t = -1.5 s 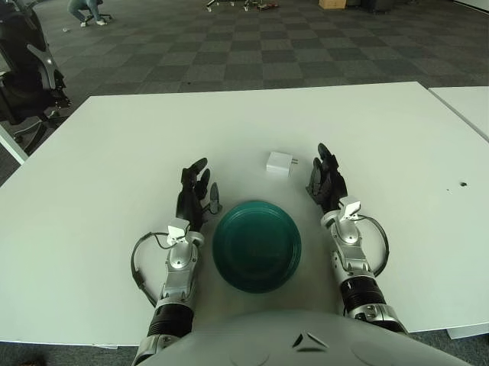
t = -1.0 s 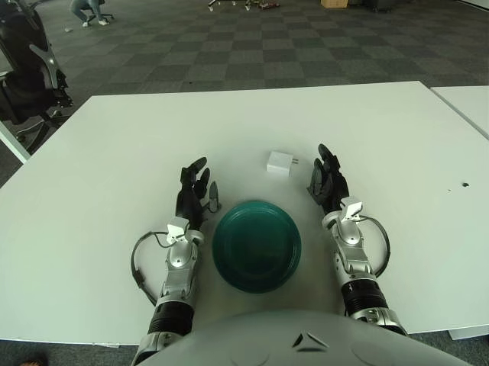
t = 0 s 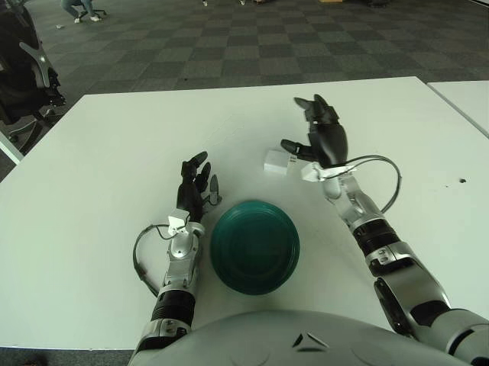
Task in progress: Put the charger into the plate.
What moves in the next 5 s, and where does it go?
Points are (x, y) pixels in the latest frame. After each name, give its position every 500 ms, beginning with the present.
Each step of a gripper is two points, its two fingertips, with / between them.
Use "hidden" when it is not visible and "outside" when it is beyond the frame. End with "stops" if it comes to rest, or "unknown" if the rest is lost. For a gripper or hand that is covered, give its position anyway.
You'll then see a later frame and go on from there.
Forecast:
right robot gripper: (282, 143)/(295, 99) (270, 148)/(278, 109) (257, 154)/(262, 118) (252, 158)/(255, 125) (257, 159)/(262, 128) (261, 159)/(269, 132) (264, 160)/(272, 133) (266, 160)/(274, 133) (265, 160)/(273, 132) stops

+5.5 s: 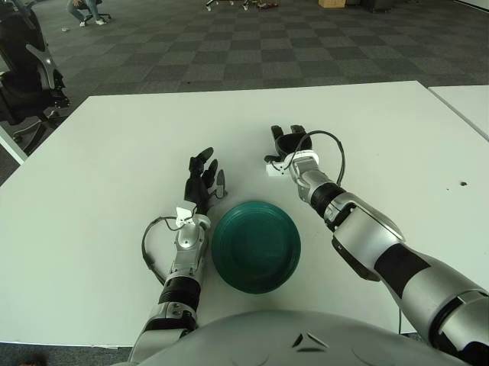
right robot gripper: (265, 159)/(273, 127) (265, 158)/(273, 127) (265, 158)/(272, 126) (266, 157)/(271, 125) (265, 157)/(270, 124) (264, 157)/(270, 124) (264, 158)/(270, 125) (265, 159)/(270, 128) (265, 159)/(271, 130) (264, 167)/(269, 141) (263, 173)/(266, 147)

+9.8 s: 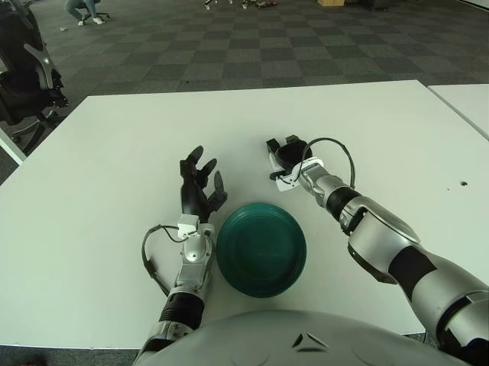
white charger: (282, 162) (285, 160) (283, 158) (278, 188) (273, 218) (268, 234) (262, 240) (257, 247) (250, 246) stops
left robot gripper: (218, 172)/(201, 147) (219, 173)/(202, 150) (218, 174)/(202, 153) (218, 175)/(203, 153) (219, 176)/(204, 154) (218, 174)/(203, 153) (215, 171)/(201, 151) (212, 167)/(198, 149) (199, 166)/(187, 155) (196, 167)/(185, 157) (206, 169)/(195, 156)
right robot gripper: (270, 177)/(269, 148) (276, 175)/(274, 147) (278, 179)/(266, 149) (282, 211)/(258, 183) (285, 242)/(251, 218) (284, 259)/(244, 236) (280, 267)/(239, 243) (277, 274)/(233, 250) (274, 252)/(214, 227) (268, 247)/(208, 216) (270, 214)/(227, 177)

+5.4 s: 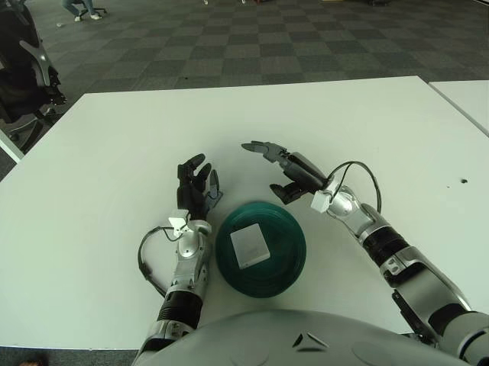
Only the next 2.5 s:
left robot gripper: (214, 171)/(203, 156) (221, 173)/(211, 155) (220, 174)/(210, 155) (222, 175)/(213, 155) (218, 184)/(209, 161) (210, 203)/(198, 177)
right robot gripper: (271, 187)/(243, 146) (311, 166)/(297, 136) (320, 162)/(305, 141) (321, 160)/(306, 141) (313, 162)/(304, 141) (305, 173)/(298, 148)

